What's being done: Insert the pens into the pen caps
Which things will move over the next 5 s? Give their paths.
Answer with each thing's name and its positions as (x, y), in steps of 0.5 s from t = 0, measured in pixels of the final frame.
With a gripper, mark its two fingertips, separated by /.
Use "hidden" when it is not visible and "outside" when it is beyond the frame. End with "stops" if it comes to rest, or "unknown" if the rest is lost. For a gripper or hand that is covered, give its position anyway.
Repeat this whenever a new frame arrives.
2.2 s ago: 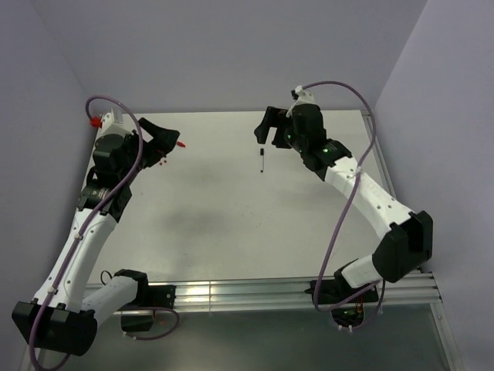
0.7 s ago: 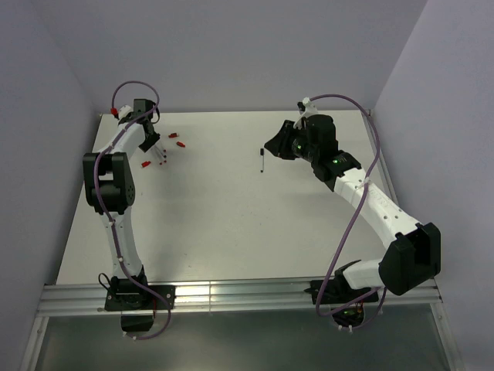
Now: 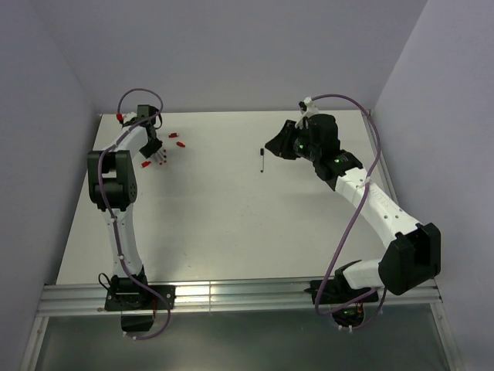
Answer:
white pen with red end: (156, 155) (156, 155) (157, 155) (167, 153) (177, 152) (186, 153) (194, 158) (199, 158) (203, 158) stops
robot's left gripper: (148, 156)/(153, 152) (150, 157)/(154, 154) (151, 157)/(152, 156) (147, 142)/(147, 141) (170, 140)/(170, 139) (182, 147)/(182, 146) (191, 151)/(192, 151) (197, 152)/(198, 151) (201, 152)/(202, 152) stops
robot's right gripper: (266, 145)/(269, 146) (266, 145)/(269, 146) (265, 146)/(268, 147) (262, 149)/(265, 150) (229, 162)/(235, 161) (203, 171)/(208, 170) (195, 166)/(200, 165) (194, 166)/(199, 165) stops

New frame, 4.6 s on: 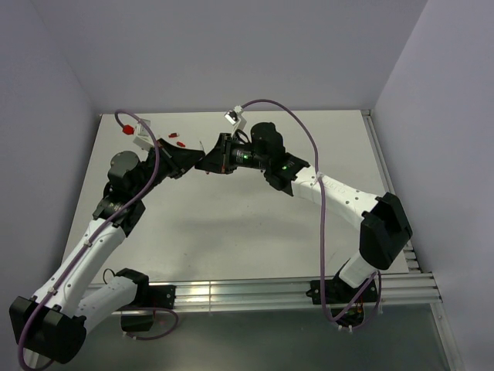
white pen with red end: (205, 158) (205, 157) (208, 156) (237, 153) (262, 152) (271, 151) (275, 152) (277, 152) stops
robot's left gripper: (202, 152)/(202, 151) (202, 153)/(203, 152) (197, 154)/(202, 151) (164, 145)/(170, 138) (155, 135)/(159, 131) (175, 144)/(178, 139) (174, 139)/(178, 134) (175, 141)/(179, 135) (176, 146)/(180, 140) stops
robot's right gripper: (195, 167)/(196, 166) (196, 167)/(197, 167) (200, 164)/(200, 164) (232, 158)/(233, 158) (253, 158)/(254, 158) (263, 155)/(264, 156) (266, 156)/(267, 156) (269, 158)/(270, 158) stops

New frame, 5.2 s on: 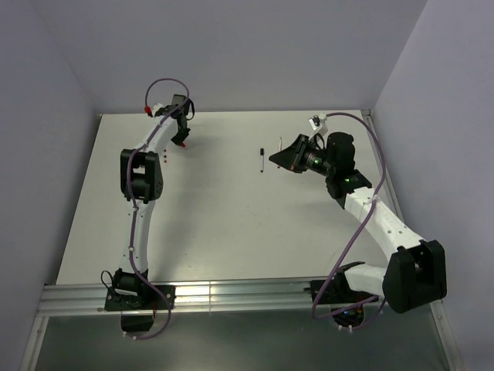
white pen with red end: (279, 153) (279, 153) (279, 153) (277, 154) (264, 161) (243, 170) (222, 179) (208, 185) stops
red pen cap: (181, 144) (179, 152) (178, 159) (179, 161) (186, 168) (191, 163) (197, 158) (201, 155) (206, 158) stops
robot's left gripper: (178, 144)/(179, 142) (176, 152)/(177, 151) (175, 160)/(176, 159) (175, 160)/(176, 159) (185, 157)/(187, 156) (199, 153)/(200, 153) (198, 147)/(199, 147) (199, 148)/(200, 148) (205, 152)/(206, 151) stops
robot's right gripper: (271, 158)/(271, 158) (270, 158)/(271, 158) (270, 158)/(271, 158) (270, 158)/(271, 158) (253, 169)/(253, 169) (211, 188)/(211, 188) (199, 194)/(200, 194) stops

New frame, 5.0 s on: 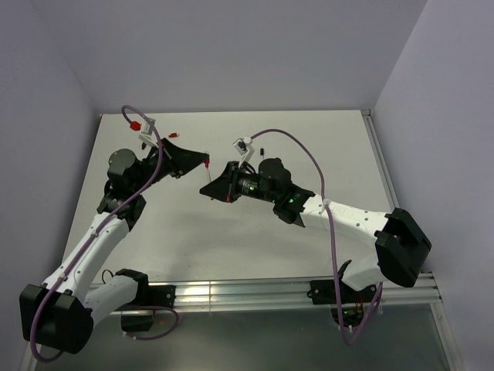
white pen with red end: (209, 183) (209, 184) (207, 184) (207, 184) (208, 186) (211, 182) (219, 166) (226, 153) (221, 176) (221, 178) (217, 181)
red pen cap: (207, 161) (207, 165) (205, 165) (205, 165) (204, 168) (208, 163) (218, 148) (227, 135) (220, 158) (221, 160) (216, 162)
robot's left gripper: (206, 155)/(207, 155) (206, 159)/(207, 159) (204, 160)/(204, 160) (204, 161)/(205, 161) (203, 164)/(204, 164) (208, 162)/(208, 162) (215, 165)/(216, 165) (227, 198)/(228, 198) (197, 147)/(207, 149) (200, 146)/(212, 148) (205, 150)/(216, 154)
robot's right gripper: (200, 191)/(201, 190) (200, 190)/(201, 190) (198, 190)/(198, 190) (198, 190)/(199, 189) (199, 192)/(200, 191) (203, 189)/(204, 189) (207, 183)/(207, 183) (219, 141)/(220, 141) (211, 183)/(212, 182) (211, 187)/(212, 186) (207, 190)/(208, 189)

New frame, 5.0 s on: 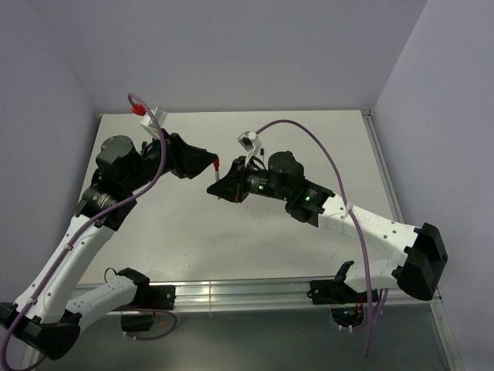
white pen with red end: (218, 181) (212, 182) (210, 181) (210, 185) (208, 179) (212, 177) (213, 175) (215, 173) (215, 166) (222, 162) (226, 144)
red pen cap: (216, 162) (211, 165) (208, 162) (208, 166) (205, 161) (207, 159) (208, 157) (209, 155) (210, 148) (218, 144) hidden
robot's left gripper: (205, 150)/(216, 154) (210, 152)/(219, 156) (215, 160)/(219, 162) (215, 165)/(217, 165) (213, 160)/(214, 160) (216, 157)/(217, 158) (217, 154)/(218, 155) (218, 154)/(219, 154) (217, 146)/(219, 146) (225, 141)/(226, 141) (225, 122)/(226, 122)
robot's right gripper: (208, 190)/(208, 189) (202, 192)/(203, 191) (200, 191)/(201, 190) (202, 193)/(203, 192) (201, 188)/(202, 187) (205, 185)/(206, 185) (206, 182)/(207, 182) (207, 182)/(208, 181) (208, 176)/(208, 176) (213, 161)/(217, 158) (242, 171)/(250, 168)

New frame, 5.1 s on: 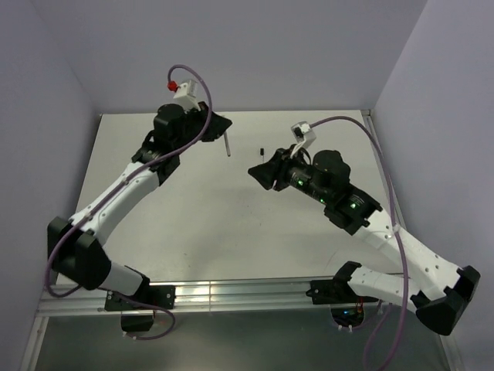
white pen with red end: (226, 141) (240, 146) (248, 152) (255, 158) stops
robot's left gripper: (227, 121)/(229, 121) (240, 131)/(242, 130) (248, 140)/(251, 140) (247, 143)/(254, 142) (220, 132)/(227, 131) (156, 135)/(162, 131) (152, 145)/(156, 142) (155, 136)/(160, 133) (158, 138)/(162, 135) stops
robot's right gripper: (249, 169)/(257, 167) (280, 170)/(290, 169) (286, 176)/(296, 174) (287, 177)/(297, 175) (283, 178)/(293, 177) (271, 178)/(281, 176) (268, 180)/(277, 178) (270, 179)/(280, 176) stops

